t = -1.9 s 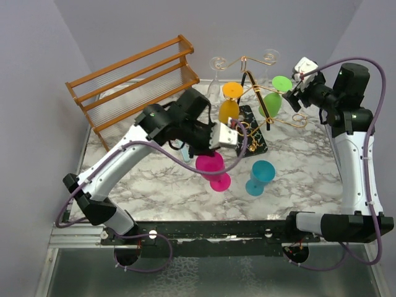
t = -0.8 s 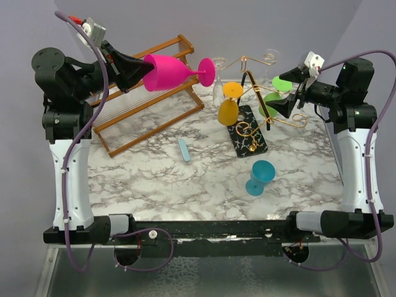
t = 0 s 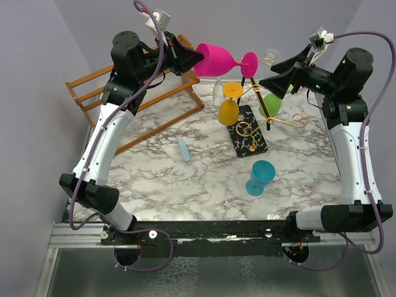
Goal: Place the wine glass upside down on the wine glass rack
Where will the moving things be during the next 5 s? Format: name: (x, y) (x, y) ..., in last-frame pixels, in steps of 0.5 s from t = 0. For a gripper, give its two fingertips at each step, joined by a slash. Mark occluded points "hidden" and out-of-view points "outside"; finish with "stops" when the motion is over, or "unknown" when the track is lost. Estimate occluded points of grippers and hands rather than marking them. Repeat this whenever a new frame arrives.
pink wine glass: (222, 61) (230, 62) (232, 66) (233, 68) (239, 69) (278, 65) (312, 82) (327, 99) (313, 111) (298, 118) (287, 126)
robot's left gripper: (202, 54)/(202, 54) (212, 53)/(213, 53) (215, 56)/(215, 56) (217, 59)/(218, 59) (212, 67)/(216, 72) (186, 69)/(202, 90) (153, 66)/(176, 84) (148, 69)/(171, 86) stops
robot's right gripper: (260, 80)/(271, 68) (258, 73)/(266, 69) (257, 72)/(262, 71) (258, 72)/(259, 72) (264, 69)/(265, 69) (315, 55)/(316, 55) (364, 64)/(366, 64) (356, 95)/(358, 94) (338, 88)/(340, 87) (315, 96)/(315, 94) (300, 103)/(301, 102)

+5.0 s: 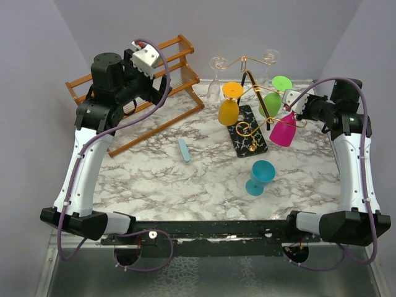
pink wine glass: (286, 126) (283, 128) (284, 130) (284, 132) (285, 133) (287, 134) (289, 136) (292, 137) (294, 137) (293, 133) (288, 132)
robot's left gripper: (149, 71)/(171, 88) (148, 71)/(171, 87) (150, 71)/(172, 88) (151, 73)/(173, 89) (152, 74)/(174, 91) (153, 74)/(174, 91) (154, 75)/(175, 92) stops
robot's right gripper: (300, 103)/(301, 102) (297, 104)/(297, 103) (297, 107)/(298, 106) (298, 108)/(298, 106) (299, 109)/(300, 108) (302, 111)/(303, 110) (304, 114)/(304, 113) (306, 116)/(306, 114) (310, 114)/(311, 112) (309, 110)/(310, 108) (302, 110)/(303, 108)

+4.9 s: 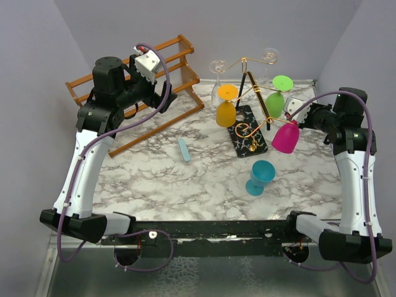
robot's left gripper: (156, 77)/(177, 94) (157, 78)/(177, 95) (157, 80)/(177, 96) (157, 81)/(177, 98) (157, 82)/(177, 98) (157, 85)/(176, 102) (155, 95)/(174, 113) (156, 121)/(173, 136) (159, 125)/(176, 139) (160, 127)/(176, 141) (162, 129)/(178, 142)
robot's right gripper: (303, 110)/(304, 108) (300, 111)/(301, 108) (299, 116)/(300, 113) (297, 119)/(298, 115) (295, 121)/(297, 116) (293, 124)/(296, 115) (286, 128)/(291, 115) (279, 121)/(286, 110) (275, 139)/(283, 126) (272, 166)/(278, 152) (273, 167)/(278, 157)

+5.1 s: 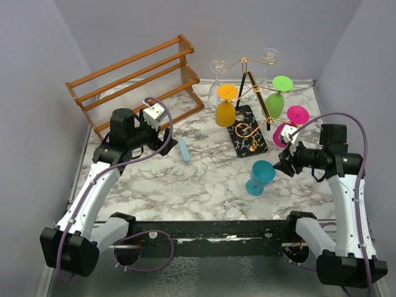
blue wine glass: (261, 177) (261, 177) (260, 177) (260, 177) (262, 179) (255, 168) (247, 153) (239, 137) (240, 123) (241, 116) (239, 116)
robot's left gripper: (162, 128)/(177, 141) (162, 128)/(177, 142) (162, 128)/(178, 142) (162, 128)/(178, 142) (162, 128)/(178, 142) (160, 114)/(177, 128) (167, 117)/(181, 131) (180, 106)/(190, 115) (197, 111)/(204, 114) (208, 113)/(212, 115) (213, 114)/(214, 115)
robot's right gripper: (274, 165)/(279, 156) (274, 163)/(279, 155) (268, 166)/(271, 159) (264, 167)/(266, 162) (265, 166)/(265, 164) (254, 157)/(254, 156) (251, 147)/(251, 145) (252, 120)/(252, 119) (254, 105)/(254, 103) stops

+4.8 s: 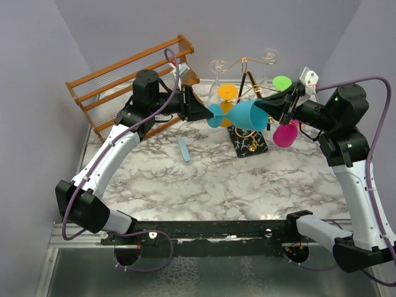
blue wine glass: (241, 115) (236, 117) (228, 118) (219, 121) (210, 125) (209, 127) (220, 128) (234, 127) (245, 125) (247, 127) (248, 128)
robot's left gripper: (212, 114)/(214, 114) (213, 114)/(213, 114) (198, 106)/(198, 106) (181, 97)/(181, 97) (180, 100)/(180, 101) (198, 105)/(198, 106) (220, 108)/(220, 109) (235, 109)/(235, 110) (245, 108)/(245, 109) (248, 111)/(248, 111) (248, 112)/(248, 112)
robot's right gripper: (256, 101)/(256, 100) (254, 107)/(257, 102) (252, 125)/(258, 106) (257, 130)/(267, 109) (251, 162)/(257, 141) (248, 173)/(255, 152) (251, 168)/(261, 147) (252, 166)/(263, 146) (253, 166)/(265, 146) stops

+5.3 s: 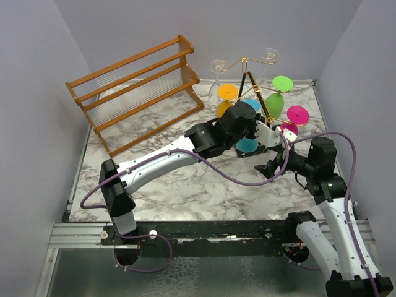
blue wine glass: (248, 129) (250, 135) (252, 141) (254, 147) (248, 150) (243, 152) (239, 152) (238, 149) stops
robot's left gripper: (249, 112)/(249, 113) (248, 112)/(248, 112) (256, 120)/(255, 120) (255, 127)/(255, 127) (249, 129)/(249, 130) (243, 133)/(243, 133) (241, 132)/(241, 132) (240, 128)/(240, 129) (240, 124)/(240, 125) (242, 126)/(242, 127) (243, 126)/(243, 129)
robot's right gripper: (254, 166)/(267, 147) (258, 159)/(273, 142) (268, 149)/(288, 137) (272, 146)/(293, 137) stops

